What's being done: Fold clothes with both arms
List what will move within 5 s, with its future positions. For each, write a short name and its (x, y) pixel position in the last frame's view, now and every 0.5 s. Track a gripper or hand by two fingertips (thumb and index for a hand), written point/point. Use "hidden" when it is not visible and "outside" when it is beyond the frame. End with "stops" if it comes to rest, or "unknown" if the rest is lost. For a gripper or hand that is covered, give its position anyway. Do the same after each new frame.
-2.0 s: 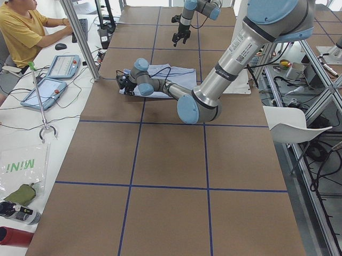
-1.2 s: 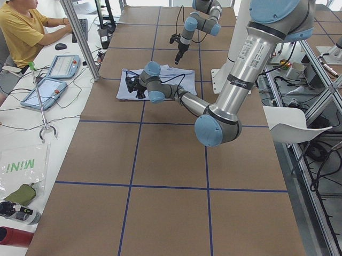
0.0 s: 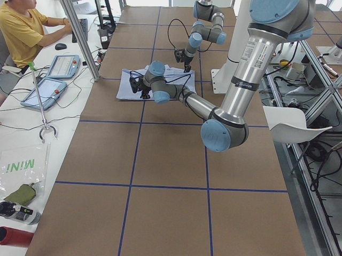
hand on the left: (72, 26)/(76, 27) (72, 26)/(76, 27) (72, 26)/(76, 27) (71, 28)/(76, 29) (71, 29)/(76, 31) (71, 29)/(76, 31) (71, 29)/(76, 31) (64, 26)/(68, 27) (47, 21)/(50, 20) (30, 15)/(31, 13) (16, 16)/(16, 13)
hand on the right: (68, 23)/(72, 22) (68, 23)/(72, 22) (68, 23)/(72, 22) (68, 24)/(72, 23) (68, 24)/(72, 24) (68, 25)/(72, 25) (68, 24)/(72, 24) (65, 25)/(69, 26) (57, 29)/(61, 31) (50, 33)/(52, 36) (46, 36)/(48, 39)
robot's left gripper: (141, 97)/(140, 91) (141, 98)/(139, 91) (142, 97)/(140, 91) (142, 97)/(140, 91) (142, 96)/(140, 90) (142, 95)/(140, 89) (142, 95)/(140, 89) (147, 95)/(145, 89) stops
robot's right gripper: (185, 72)/(182, 63) (186, 74)/(183, 64) (186, 75)/(183, 65) (186, 74)/(183, 65) (186, 70)/(183, 61) (186, 64)/(183, 54) (181, 65)/(178, 55) (174, 75)/(171, 65) (170, 75)/(168, 65) (168, 72)/(165, 62) (166, 65)/(163, 55)

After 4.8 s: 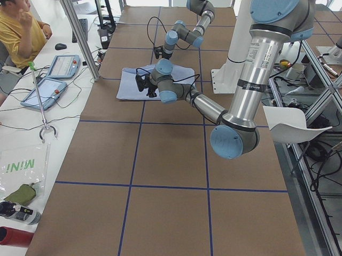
hand on the left: (22, 13)/(22, 9) (10, 20)/(9, 16) (2, 26)/(0, 22) (2, 27)/(0, 24) (2, 26)/(0, 22) (3, 25)/(1, 21) (5, 25)/(2, 21) (7, 25)/(3, 20) (10, 26)/(7, 22) (14, 28)/(14, 25) (18, 30)/(21, 29)
robot's left gripper: (148, 95)/(146, 88) (148, 95)/(146, 88) (148, 95)/(146, 88) (148, 95)/(146, 88) (147, 95)/(146, 88) (147, 94)/(145, 88) (147, 94)/(145, 87) (147, 94)/(145, 87) (147, 93)/(145, 87) (148, 92)/(145, 85) (159, 87)/(156, 81)
robot's right gripper: (166, 68)/(164, 59) (166, 63)/(164, 54) (175, 68)/(177, 60) (179, 69)/(187, 66) (181, 68)/(190, 67) (184, 70)/(193, 69) (186, 71)/(194, 69) (187, 71)/(194, 70) (190, 71)/(191, 71) (190, 70)/(190, 70) (190, 68)/(190, 68)

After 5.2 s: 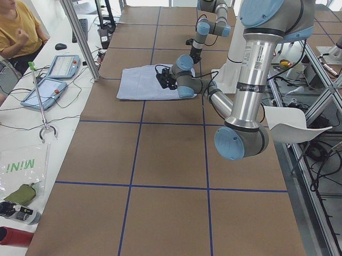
light blue shirt: (157, 83) (157, 83) (157, 83) (157, 83) (157, 83) (161, 80) (164, 78) (159, 78) (156, 79) (153, 79) (150, 79)
hand on the left: (20, 31)/(24, 30) (24, 34)/(29, 35) (21, 27)/(24, 25) (16, 13)/(15, 8) (31, 18)/(28, 15) (45, 30)/(47, 30) (60, 42)/(65, 45) (61, 43)/(66, 45) (61, 43)/(66, 45) (59, 42)/(65, 44) (58, 41)/(64, 43)
hand on the right: (44, 41)/(45, 44) (44, 41)/(44, 44) (44, 41)/(45, 44) (44, 40)/(46, 43) (45, 40)/(47, 42) (45, 39)/(48, 41) (45, 38)/(48, 40) (45, 38)/(48, 40) (45, 38)/(48, 40) (42, 28)/(47, 30) (43, 32)/(47, 33)
robot's left gripper: (167, 87)/(164, 81) (185, 94)/(181, 88) (193, 97)/(189, 91) (196, 99)/(192, 94) (196, 95)/(196, 95) (197, 90)/(197, 90) (200, 74)/(200, 74) (185, 67)/(185, 67) (166, 69)/(166, 69) (147, 75)/(147, 75) (133, 83)/(133, 82)
robot's right gripper: (190, 68)/(191, 68) (191, 68)/(191, 68) (191, 68)/(191, 68) (191, 68)/(191, 68) (191, 68)/(191, 68) (192, 67)/(192, 67) (198, 55)/(198, 55) (184, 48)/(184, 48) (164, 49)/(165, 49) (148, 55)/(149, 54) (138, 61)/(138, 61)

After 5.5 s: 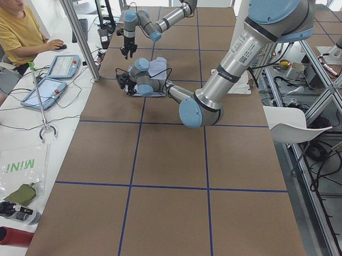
hand on the left: (58, 41)/(64, 43) (59, 42)/(65, 44) (61, 42)/(66, 45) (61, 43)/(67, 45) (60, 42)/(66, 45) (59, 42)/(65, 44) (55, 39)/(61, 40) (46, 26)/(49, 26) (37, 14)/(37, 11) (31, 14)/(30, 11) (30, 36)/(32, 35)
robot's left gripper: (128, 94)/(124, 85) (128, 101)/(125, 88) (127, 122)/(131, 109) (124, 149)/(133, 134) (120, 167)/(131, 152) (129, 165)/(138, 149) (139, 167)/(147, 150) (144, 170)/(152, 153) (146, 166)/(154, 149) (142, 167)/(151, 150) (140, 166)/(149, 150)
robot's right gripper: (128, 59)/(131, 58) (124, 46)/(132, 42) (138, 27)/(141, 22) (153, 13)/(155, 8) (163, 7)/(164, 2) (166, 8)/(167, 3) stops

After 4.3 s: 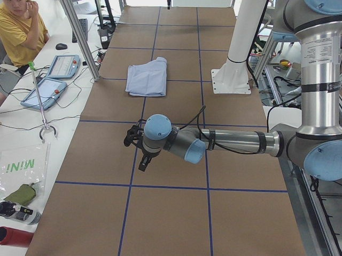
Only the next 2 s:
hand on the left: (31, 6)/(29, 2) (31, 28)/(31, 26) (30, 50)/(34, 51) (30, 63)/(35, 65) (30, 63)/(36, 66)

